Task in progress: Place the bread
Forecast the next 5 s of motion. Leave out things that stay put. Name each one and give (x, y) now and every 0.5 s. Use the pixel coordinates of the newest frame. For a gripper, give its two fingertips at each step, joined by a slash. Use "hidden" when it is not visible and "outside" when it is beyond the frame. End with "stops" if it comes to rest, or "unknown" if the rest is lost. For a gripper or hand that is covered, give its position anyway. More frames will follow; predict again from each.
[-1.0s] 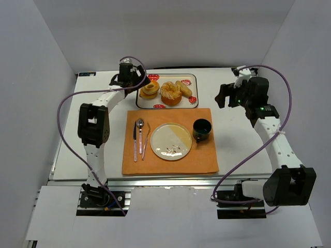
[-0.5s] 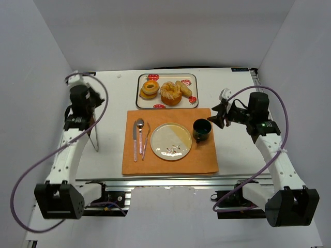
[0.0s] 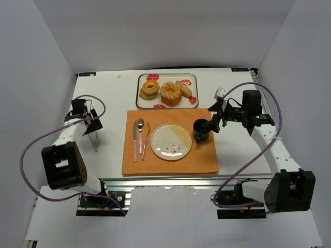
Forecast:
large round bread: (171, 94) (171, 94) (171, 94) (171, 94) (171, 94) (171, 94) (171, 94) (172, 93) (175, 86) (178, 79) (173, 115)
metal tongs: (93, 129) (94, 127) (117, 111) (150, 101) (159, 104) (154, 99) (155, 100) (157, 99) (158, 95) (159, 91) (151, 123)
robot's left gripper: (84, 134)/(97, 129) (90, 135)/(97, 132) (114, 121)/(115, 120) (154, 107)/(156, 105) (157, 110)/(161, 106) (152, 105)/(156, 102) (153, 106)/(158, 102) (155, 106)/(161, 102) (159, 104)/(162, 102) (157, 101)/(160, 99) (145, 144)/(148, 143)

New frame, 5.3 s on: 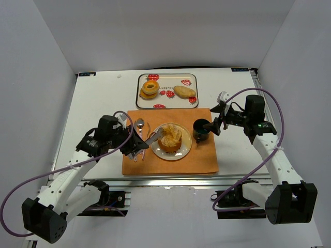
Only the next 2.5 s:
metal tongs: (146, 143) (147, 137) (146, 129) (132, 117) (112, 122) (105, 126)
robot's left gripper: (143, 150)/(148, 146) (141, 139)/(148, 136) (142, 135)/(147, 133) (126, 117)/(131, 115) (106, 131)/(111, 129) (92, 131)/(105, 124)

